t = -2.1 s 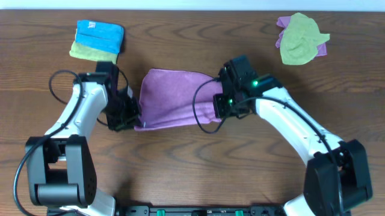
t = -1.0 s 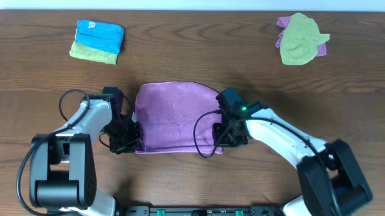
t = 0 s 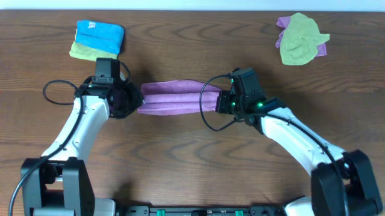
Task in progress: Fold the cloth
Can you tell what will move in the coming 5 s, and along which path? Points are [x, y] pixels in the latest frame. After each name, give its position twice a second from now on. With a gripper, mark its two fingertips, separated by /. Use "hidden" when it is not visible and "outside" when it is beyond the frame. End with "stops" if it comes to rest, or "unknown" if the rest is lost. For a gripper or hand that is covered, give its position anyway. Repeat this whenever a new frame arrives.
robot's left gripper: [139, 101]/[139, 100] [141, 98]/[141, 98] [140, 92]/[140, 92] [139, 88]/[140, 88] [128, 90]/[134, 85] [121, 89]/[137, 77] [136, 81]/[136, 81] [145, 92]/[145, 92] stops
robot's right gripper: [220, 100]/[220, 100] [218, 91]/[218, 91] [215, 83]/[215, 83] [215, 84]/[215, 84] [220, 81]/[231, 83] [218, 82]/[230, 84] [216, 81]/[231, 86] [213, 83]/[227, 89] [208, 86]/[220, 93] [200, 85]/[212, 92] [203, 87]/[207, 89]

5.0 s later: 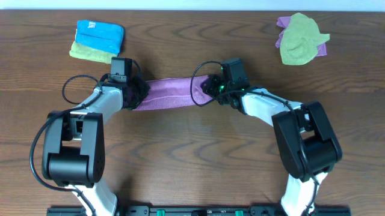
purple cloth: [173, 93] [173, 93] [181, 92] [181, 94] [176, 97] [172, 98] [168, 99] stops
robot's left gripper: [145, 93]/[145, 92] [144, 93]/[145, 93] [164, 95]/[164, 94] [165, 95]/[165, 94] [164, 98]/[164, 98] [137, 92]/[138, 91] [124, 94]/[124, 94] [116, 95]/[116, 95] [114, 95]/[114, 94] [112, 94]/[113, 94] [105, 92]/[105, 91]
robot's right gripper: [203, 87]/[207, 89] [207, 86]/[207, 86] [216, 82]/[216, 82] [195, 84]/[195, 84] [186, 83]/[186, 83] [171, 87]/[171, 87] [161, 92]/[161, 92] [154, 93]/[154, 93] [139, 100]/[156, 98] [135, 97]/[158, 95] [138, 75]/[161, 75]

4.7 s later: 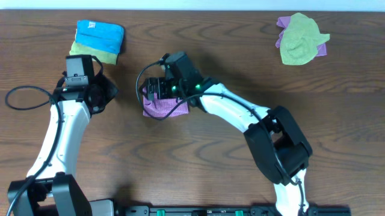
purple cloth: [165, 98] [165, 98] [165, 98] [165, 98] [165, 98] [165, 98] [168, 96] [168, 96] [156, 61] [134, 20] [113, 17]
robot's left gripper: [107, 92]/[108, 92] [101, 94]/[108, 88] [103, 100]/[123, 81] [112, 108]/[130, 89] [127, 125]/[141, 106] [138, 120]/[149, 101] [151, 111]/[158, 96] [155, 101]/[155, 101] [156, 64]/[156, 64] [118, 10]/[118, 10] [106, 14]/[107, 14]
robot's right gripper: [140, 87]/[163, 87] [148, 72]/[171, 73] [231, 84]/[261, 76] [259, 140]/[288, 140] [266, 141]/[296, 145] stops

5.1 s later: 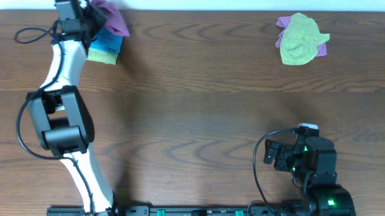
purple cloth: [109, 18] [101, 24] [95, 28] [92, 31] stops
robot's left gripper: [98, 14]/[99, 14] [90, 25]/[90, 25] [79, 38]/[80, 37] [74, 49]/[81, 38] [62, 53]/[73, 36] [46, 40]/[62, 17] [78, 26]/[103, 9] [124, 76]/[149, 71] [122, 114]/[148, 115] [109, 136]/[137, 136] [84, 135]/[116, 131]

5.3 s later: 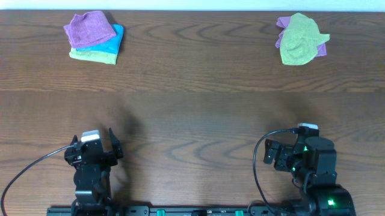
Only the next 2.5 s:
robot's right gripper: [267, 141]/[297, 145] [267, 141]/[297, 145] [270, 145]/[300, 149] [268, 149]/[299, 148] stops

